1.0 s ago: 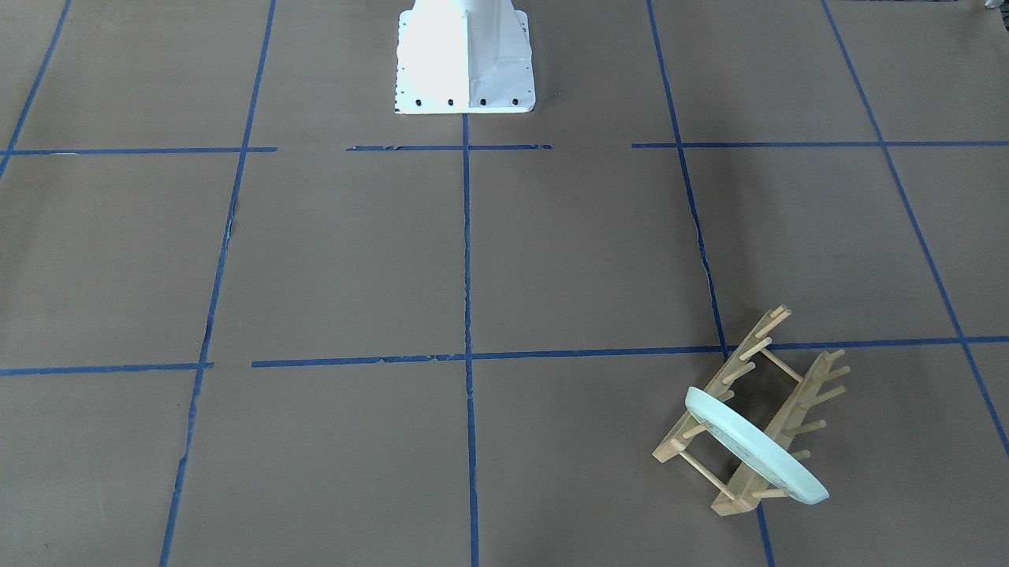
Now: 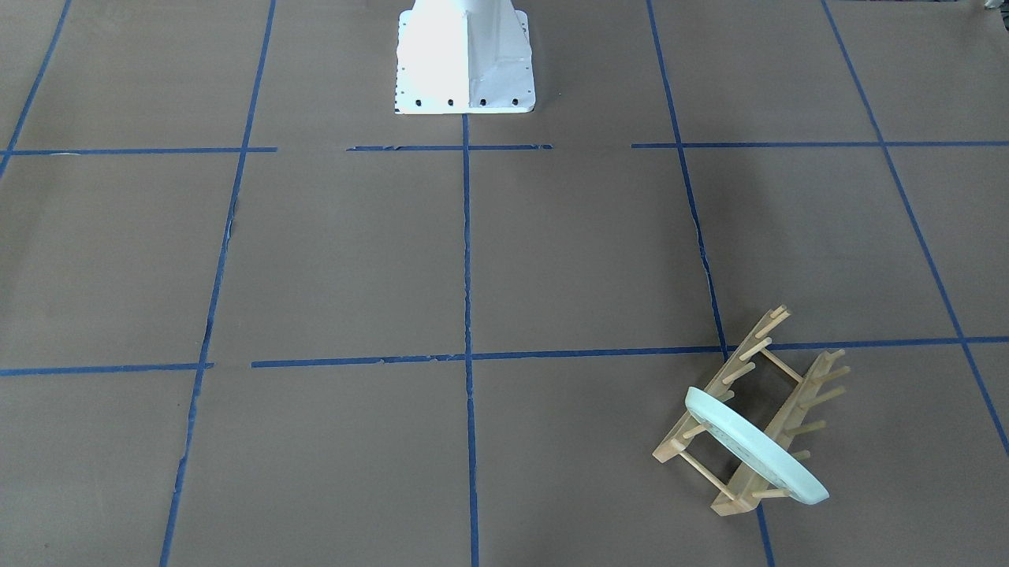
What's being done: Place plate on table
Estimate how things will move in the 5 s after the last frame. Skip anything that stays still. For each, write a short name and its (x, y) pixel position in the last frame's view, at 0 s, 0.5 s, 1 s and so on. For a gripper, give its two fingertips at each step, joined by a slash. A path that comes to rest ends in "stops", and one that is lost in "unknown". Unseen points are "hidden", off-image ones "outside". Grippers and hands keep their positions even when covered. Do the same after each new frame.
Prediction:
light blue plate: (755, 446) (755, 446) (755, 446) (755, 446) (755, 446) (756, 446) (757, 447) (758, 447) (742, 419) (717, 376) (680, 327)
robot's left gripper: outside outside outside/(979, 287) (863, 344)/(857, 357) (803, 401)/(822, 433) (799, 439)/(821, 478) (791, 456)/(805, 486) (786, 467)/(793, 481) (793, 457)/(793, 458) (784, 407)/(784, 408) (649, 340)/(648, 341)

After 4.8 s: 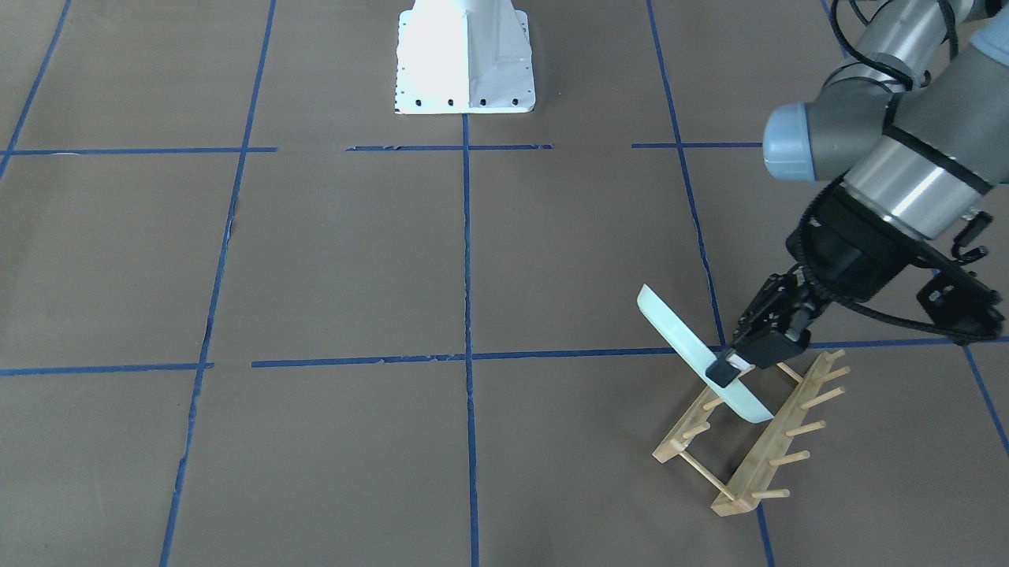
light blue plate: (705, 354) (655, 299) (617, 257) (598, 236) stops
robot's left gripper: (719, 376)/(719, 377) (597, 314)/(596, 315) (570, 270)/(569, 271) (555, 254)/(552, 256) (560, 248)/(531, 261) (679, 270)/(616, 277) (948, 285)/(874, 273) outside outside stops

